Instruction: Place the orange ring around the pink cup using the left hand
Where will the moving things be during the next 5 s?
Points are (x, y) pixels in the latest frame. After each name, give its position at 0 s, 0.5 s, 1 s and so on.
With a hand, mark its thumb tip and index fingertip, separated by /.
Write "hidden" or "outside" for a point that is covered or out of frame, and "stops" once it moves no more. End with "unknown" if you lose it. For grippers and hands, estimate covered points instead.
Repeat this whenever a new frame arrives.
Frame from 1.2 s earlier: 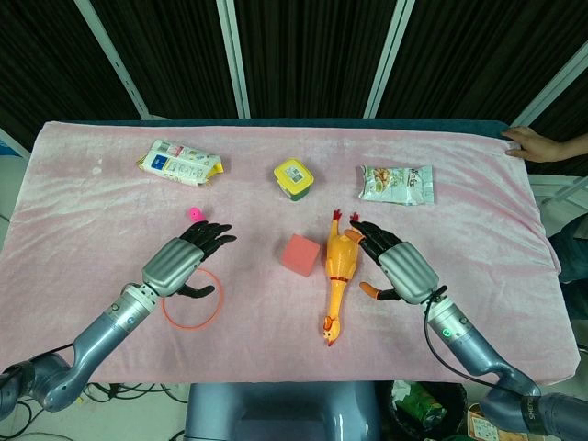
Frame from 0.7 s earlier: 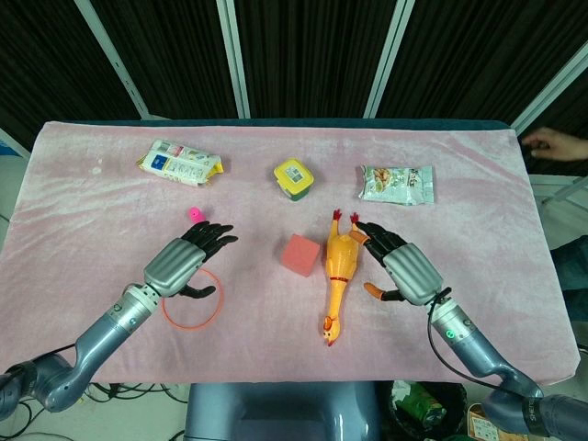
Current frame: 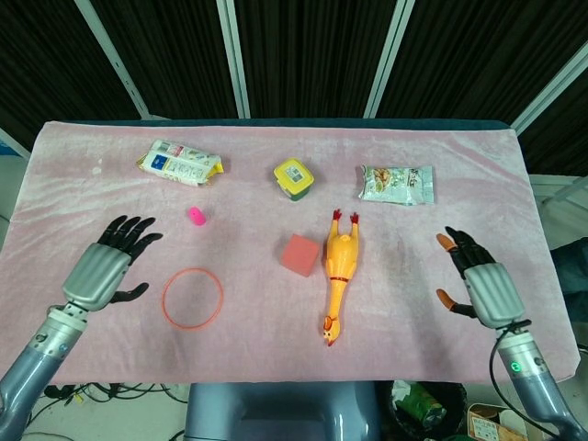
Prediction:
left robot hand: (148, 285)/(163, 235) (126, 315)/(135, 279) (143, 323)/(150, 301) (158, 326)/(164, 309) (165, 328)/(171, 315) (169, 325)/(173, 317) (171, 324)/(173, 318) (170, 322)/(171, 318) stops
right robot hand: (437, 290)/(437, 235) (478, 307)/(485, 253) (490, 310)/(500, 258) (492, 309)/(503, 256) (495, 307)/(507, 254) (496, 306)/(508, 254) (491, 307)/(502, 254) stops

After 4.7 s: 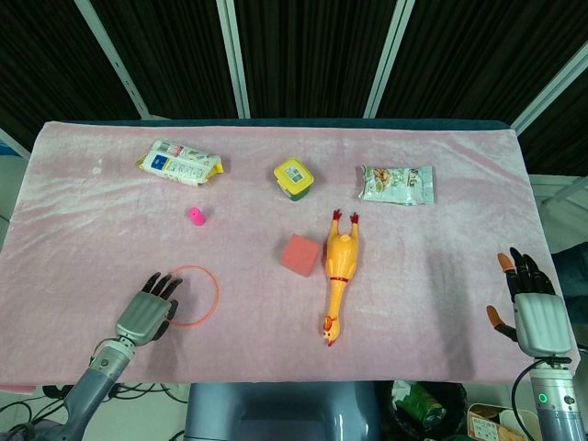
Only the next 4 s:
orange ring: (188, 295) (186, 291) (181, 275) (175, 240) (191, 217) (200, 208) (199, 216) stops
left robot hand: (168, 322)/(169, 319) (165, 318)/(167, 315) (161, 303)/(163, 298) (156, 269)/(157, 265) (173, 243)/(174, 239) (183, 232)/(184, 228) (185, 241)/(186, 234) (184, 252)/(187, 231) (169, 257)/(174, 228)
right robot hand: (488, 306)/(499, 254) (489, 306)/(500, 253) (489, 306)/(500, 253) (490, 306)/(501, 253) (492, 305)/(504, 253) (494, 305)/(506, 252) (495, 305)/(507, 252) stops

